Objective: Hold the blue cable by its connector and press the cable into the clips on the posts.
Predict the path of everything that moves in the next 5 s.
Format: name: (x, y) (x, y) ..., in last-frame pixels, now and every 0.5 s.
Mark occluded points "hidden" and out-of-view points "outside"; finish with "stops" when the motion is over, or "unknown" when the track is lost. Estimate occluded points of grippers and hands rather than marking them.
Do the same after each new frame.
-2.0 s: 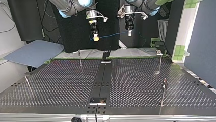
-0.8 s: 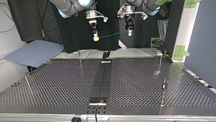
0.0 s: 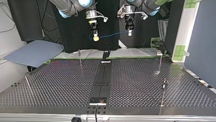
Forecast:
blue cable: (122, 32) (122, 32) (122, 32) (122, 32) (122, 32) (123, 32) (123, 31) (124, 29) (122, 31) (124, 37) (129, 45)
robot's left gripper: (130, 35) (130, 35) (130, 35) (130, 35) (130, 35) (130, 35) (130, 34) (133, 31) (132, 33) (137, 38) (141, 47)
robot's right gripper: (97, 39) (97, 39) (97, 39) (97, 39) (97, 39) (97, 36) (97, 36) (97, 36) (96, 37) (94, 42) (93, 51)

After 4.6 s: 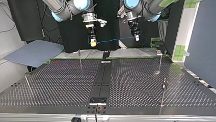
blue cable: (124, 38) (130, 47) (136, 56) (141, 62) (145, 64) (149, 66) (152, 72) (152, 76) (152, 76) (152, 77) (152, 78)
robot's left gripper: (137, 40) (142, 48) (152, 57) (171, 68) (179, 69) (181, 69) (189, 79) (190, 84) (187, 85) (189, 90) (190, 95)
robot's right gripper: (94, 43) (93, 52) (93, 57) (99, 62) (103, 66) (104, 68) (105, 70) (105, 71) (104, 72) (102, 73) (98, 75)

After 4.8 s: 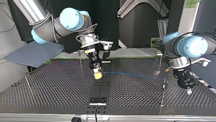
blue cable: (152, 77) (152, 80) (152, 83) (152, 85) stops
robot's left gripper: (190, 93) (187, 97) (188, 99) (187, 99) (187, 98) (184, 94) (183, 88) (176, 79) (174, 73) (170, 73) (169, 74)
robot's right gripper: (99, 75) (97, 78) (92, 85) (93, 89) (95, 90) (95, 89) (96, 89) stops

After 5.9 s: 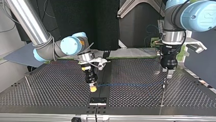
robot's left gripper: (168, 74) (167, 73) (167, 72) (161, 72) (148, 75) (150, 80) (148, 85) (149, 87) (149, 91) stops

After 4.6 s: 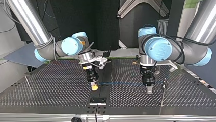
blue cable: (151, 85) (151, 85) (150, 81) (150, 78) (147, 74) (145, 73) (142, 71) (139, 69) (136, 67) (133, 65) (131, 64)
robot's left gripper: (149, 89) (149, 89) (147, 87) (134, 77) (121, 65) (118, 57) (116, 58) (113, 56) (109, 54) (100, 49) (94, 48)
robot's right gripper: (96, 86) (96, 86) (96, 83) (90, 75) (86, 69) (82, 64) (80, 57) (79, 48) (74, 39) (68, 44) (67, 44)

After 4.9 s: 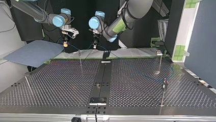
blue cable: (131, 64) (129, 63) (127, 63) (125, 63) (123, 63) (122, 63) (121, 64) (121, 64) (121, 65) (121, 67) (120, 68)
robot's left gripper: (95, 48) (94, 44) (92, 45) (93, 47) (93, 49) (90, 50) (91, 52) (92, 55) (92, 55) (93, 58) (96, 62)
robot's right gripper: (67, 44) (67, 44) (65, 45) (59, 45) (58, 46) (56, 47) (55, 48) (54, 49) (56, 48) (55, 50) (53, 52)

